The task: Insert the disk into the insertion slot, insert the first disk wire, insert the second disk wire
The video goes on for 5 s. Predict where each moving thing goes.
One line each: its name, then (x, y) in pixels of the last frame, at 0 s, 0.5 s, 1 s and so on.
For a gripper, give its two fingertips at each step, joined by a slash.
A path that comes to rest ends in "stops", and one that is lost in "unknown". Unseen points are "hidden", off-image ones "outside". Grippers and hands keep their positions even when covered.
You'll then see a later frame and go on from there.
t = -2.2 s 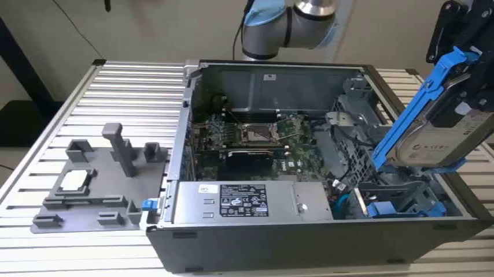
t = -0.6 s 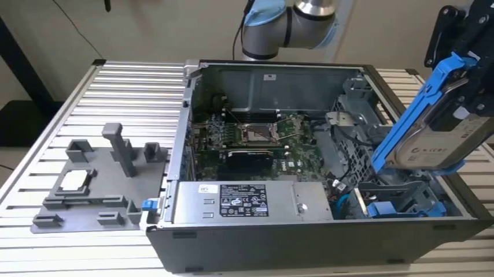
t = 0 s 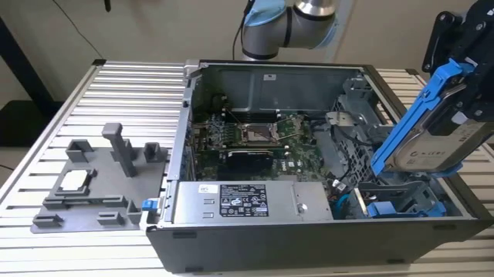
hard disk in blue caddy: (445, 125) (443, 129) (441, 133) (438, 138) (435, 143) (433, 146) (431, 150) (428, 153) (427, 155) (425, 157) (424, 159)
gripper: (424, 119)/(436, 134) (423, 122)/(435, 137) (421, 127)/(433, 141) (419, 131)/(431, 146) (416, 135)/(428, 149) (414, 138)/(426, 153) (412, 142)/(423, 156) (410, 145)/(421, 159) (408, 147)/(419, 161) (408, 149)/(418, 163) (406, 151)/(416, 166)

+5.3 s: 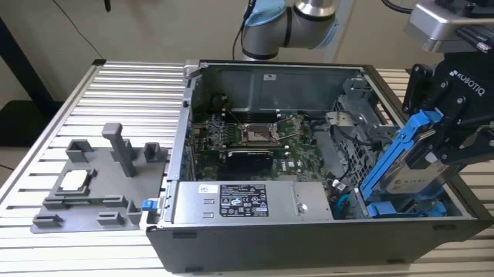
hard disk in blue caddy: (423, 160) (421, 163) (419, 165) (416, 168) (413, 172) (411, 173) (410, 175) (395, 196) (389, 204) stops
gripper: (406, 153)/(415, 167) (405, 155)/(415, 169) (403, 158)/(412, 172) (399, 160)/(408, 175) (395, 162)/(404, 176) (392, 165)/(400, 178) (392, 165)/(400, 179) (391, 162)/(402, 182) (390, 161)/(403, 183) (394, 161)/(408, 183) (403, 160)/(417, 182)

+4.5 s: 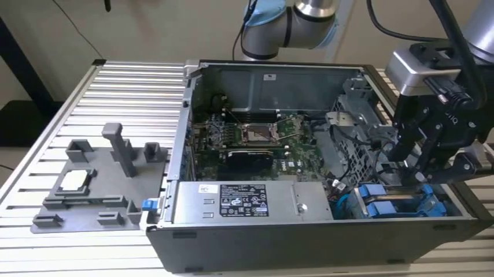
gripper: (394, 161)/(408, 183) (403, 160)/(417, 182) (411, 159)/(426, 181) (412, 159)/(427, 181) (415, 159)/(430, 181) (417, 158)/(433, 179) (418, 156)/(433, 178) (417, 155)/(432, 176) (416, 154)/(432, 175) (421, 154)/(437, 174) (424, 153)/(441, 174)

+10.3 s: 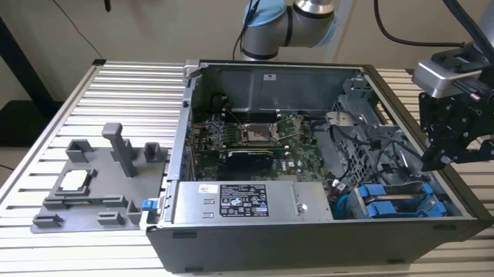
gripper: (429, 162)/(434, 167) (429, 162)/(434, 167) (429, 162)/(434, 167) (430, 162)/(434, 167) (427, 163)/(432, 168) (422, 165)/(426, 169) (420, 167)/(425, 172) (418, 168)/(423, 173) (418, 168)/(422, 173) (419, 171)/(423, 175) (419, 173)/(423, 178)

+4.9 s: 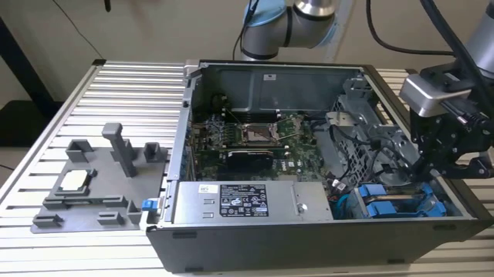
gripper: (419, 173)/(423, 178) (418, 173)/(422, 178) (417, 175)/(421, 180) (417, 177)/(421, 182) (416, 178)/(419, 183) (414, 178)/(417, 184) (412, 177)/(415, 182) stops

